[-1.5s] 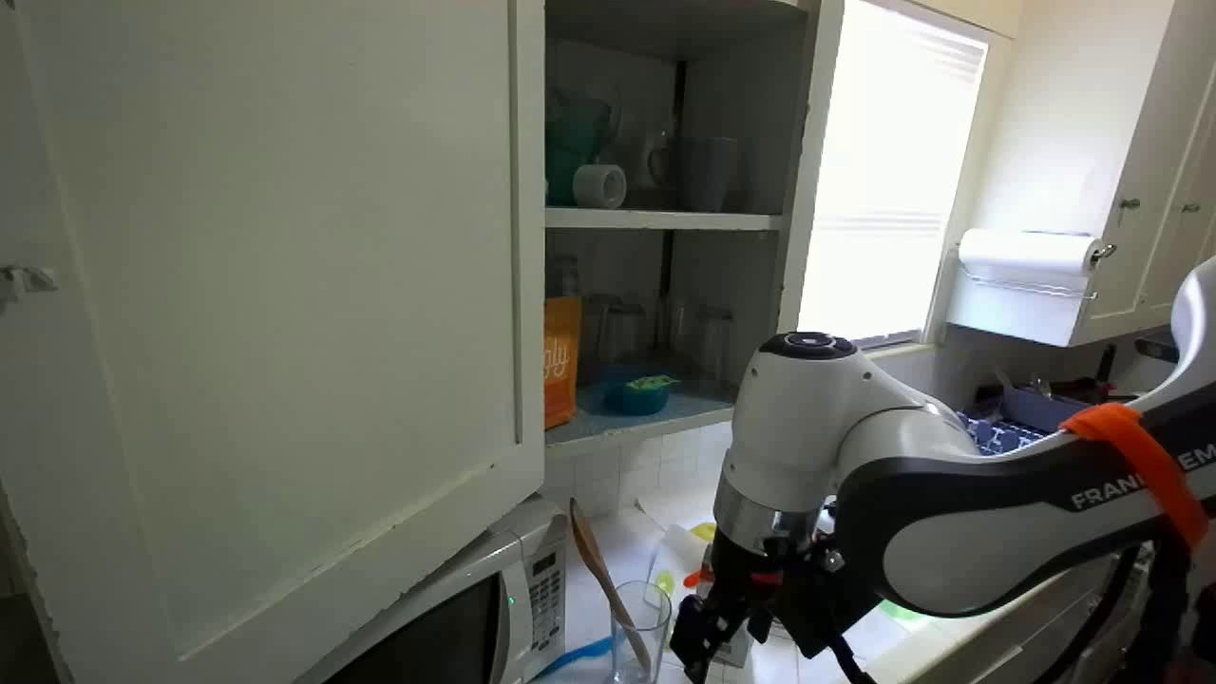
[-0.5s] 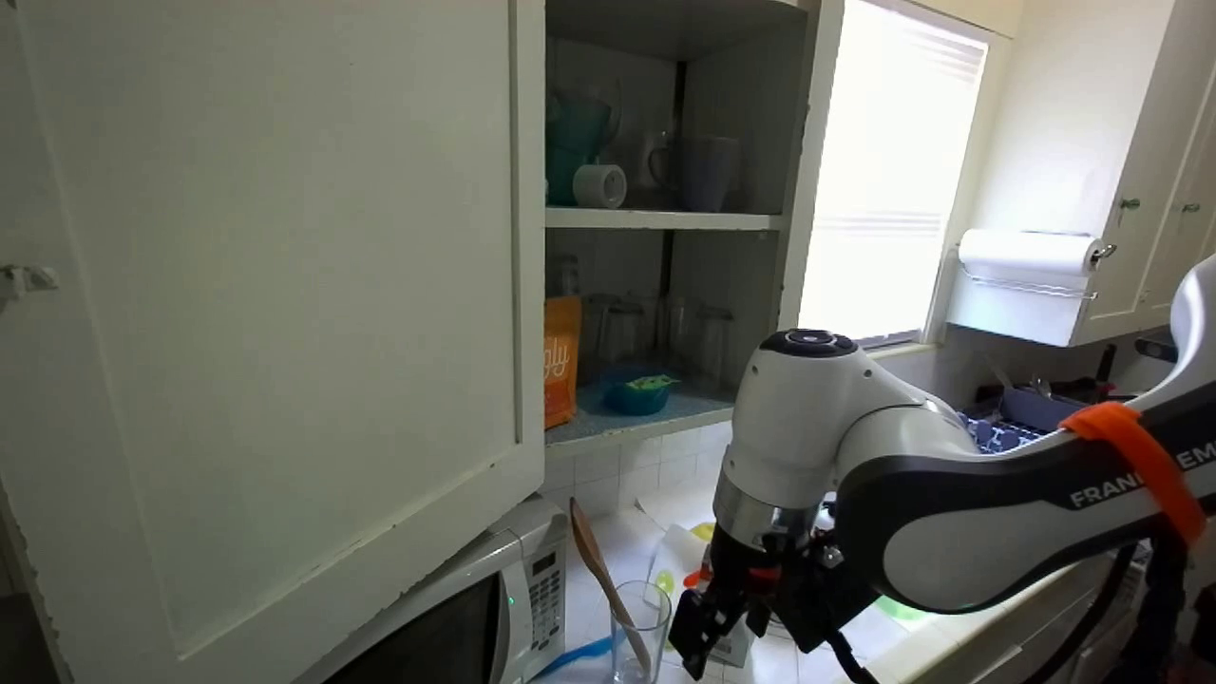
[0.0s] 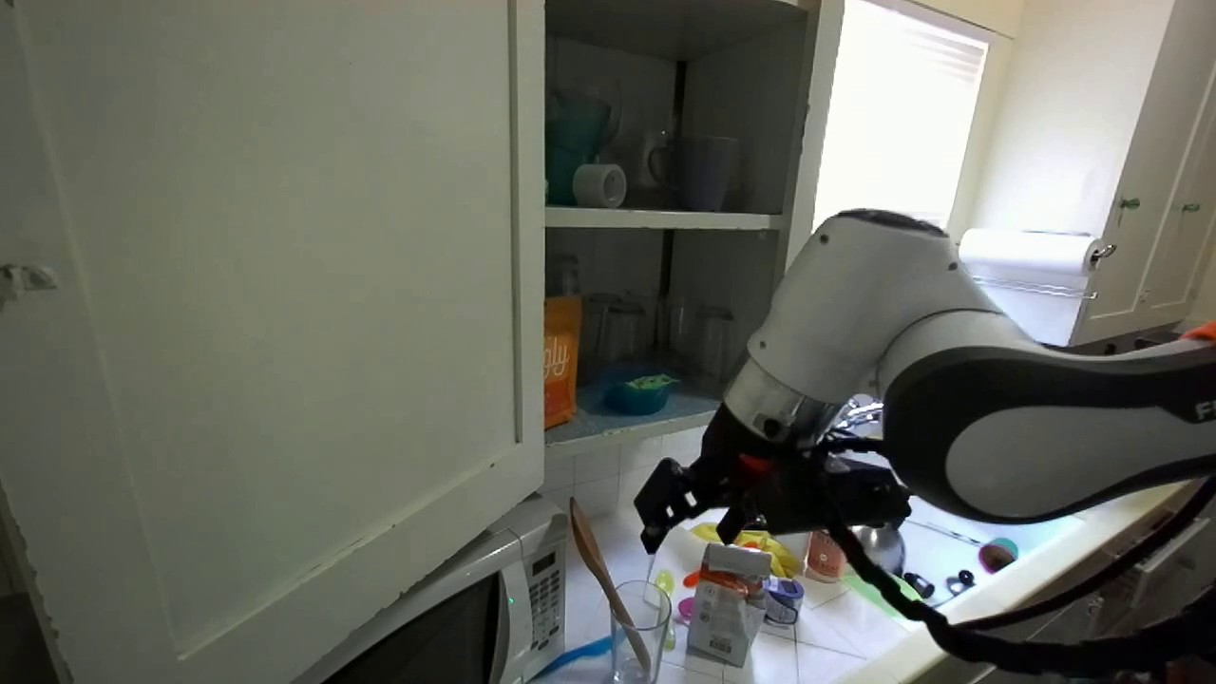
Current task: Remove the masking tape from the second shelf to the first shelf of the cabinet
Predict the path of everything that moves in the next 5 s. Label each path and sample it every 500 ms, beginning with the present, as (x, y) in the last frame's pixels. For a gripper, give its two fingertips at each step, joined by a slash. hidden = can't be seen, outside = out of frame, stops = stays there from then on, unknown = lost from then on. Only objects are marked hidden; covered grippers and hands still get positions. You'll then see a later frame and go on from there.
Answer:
gripper: (720, 538)/(651, 548) (749, 424)/(681, 399) (746, 305)/(694, 250) (738, 220)/(704, 152) (724, 171)/(697, 100) (700, 149)/(673, 78) (672, 160)/(645, 92) (654, 175)/(627, 109) (654, 173)/(627, 107) (644, 188)/(615, 124) (635, 197)/(608, 143)

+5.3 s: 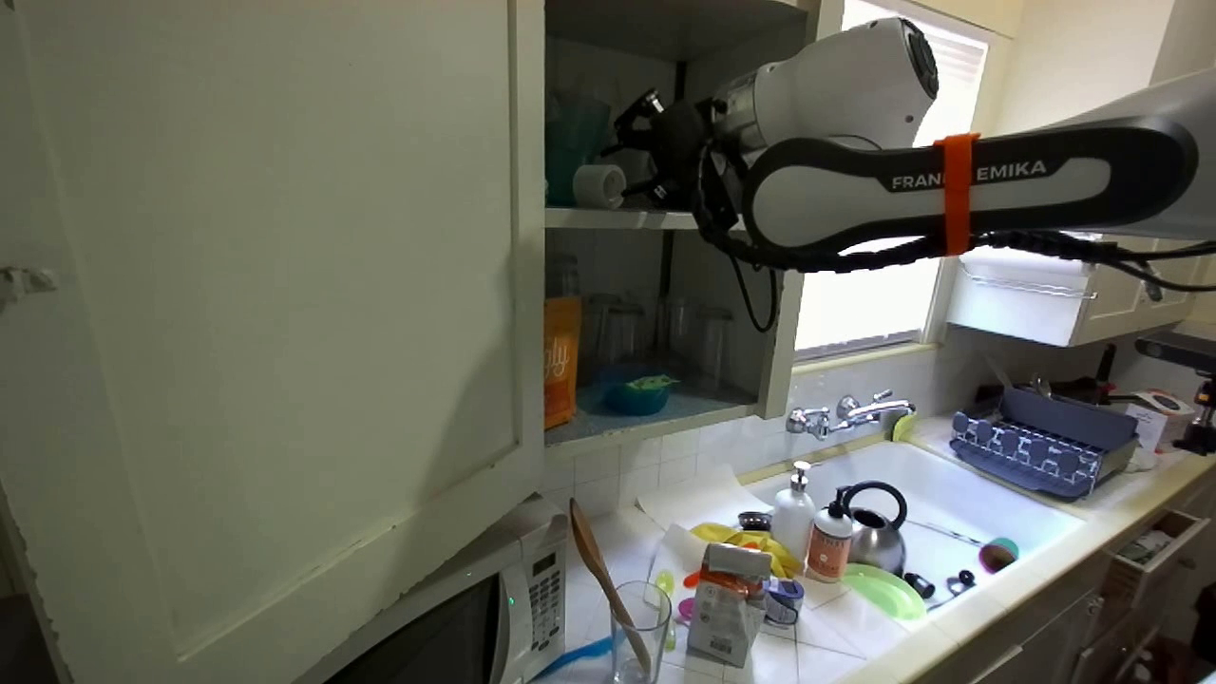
white masking tape roll: (599, 186) (599, 186) (599, 186) (603, 185) (594, 184) (591, 177) (657, 163) (738, 233) (760, 325) (771, 394) (770, 413)
gripper: (623, 191)/(604, 155) (620, 184)/(603, 155) (608, 188)/(594, 167) (599, 178)/(593, 168) (593, 175)/(587, 166) (584, 167)/(578, 156) (653, 152)/(648, 140) (732, 223)/(725, 213) (760, 320)/(753, 311) (773, 403)/(765, 396) (778, 436)/(771, 428)

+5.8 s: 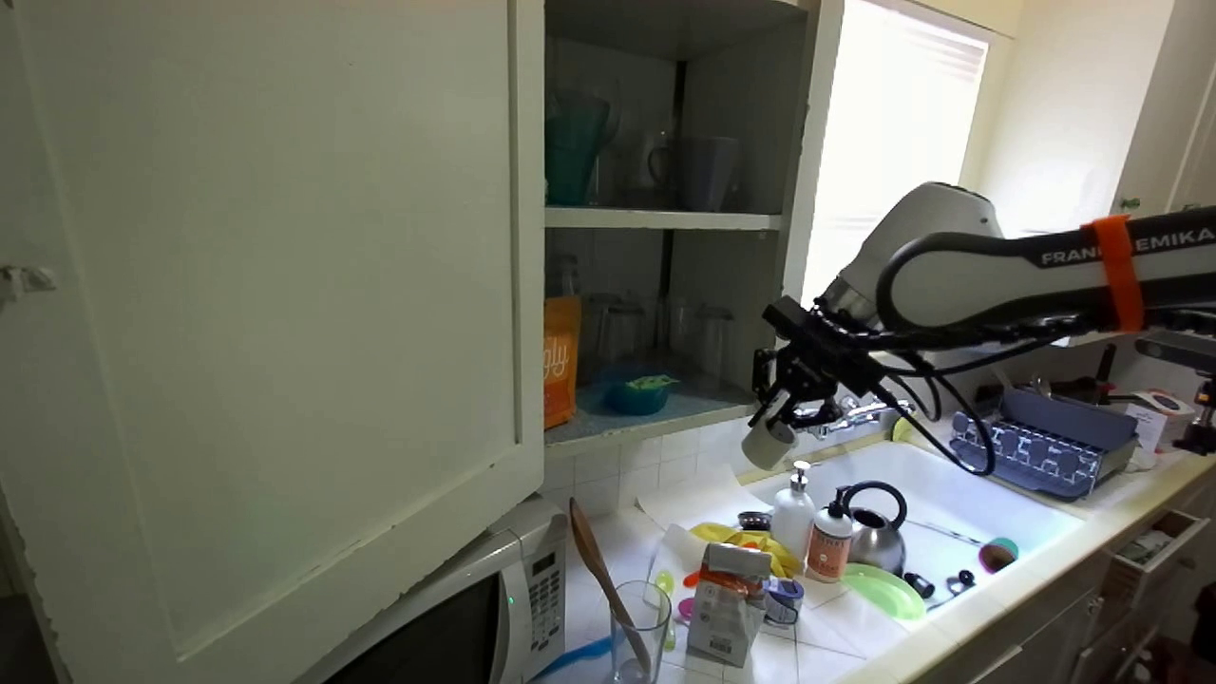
white masking tape roll: (768, 443) (735, 421) (729, 396) (729, 382) (719, 371) (710, 370) (703, 376) (697, 380) (690, 382) stops
gripper: (762, 435)/(755, 428) (722, 414)/(715, 408) (717, 391)/(710, 385) (725, 375)/(718, 368) (712, 363)/(705, 357) (702, 366)/(696, 360) (694, 373)/(688, 367) (703, 381)/(683, 358) (711, 375)/(675, 335) (704, 379)/(667, 338) (745, 429)/(686, 394)

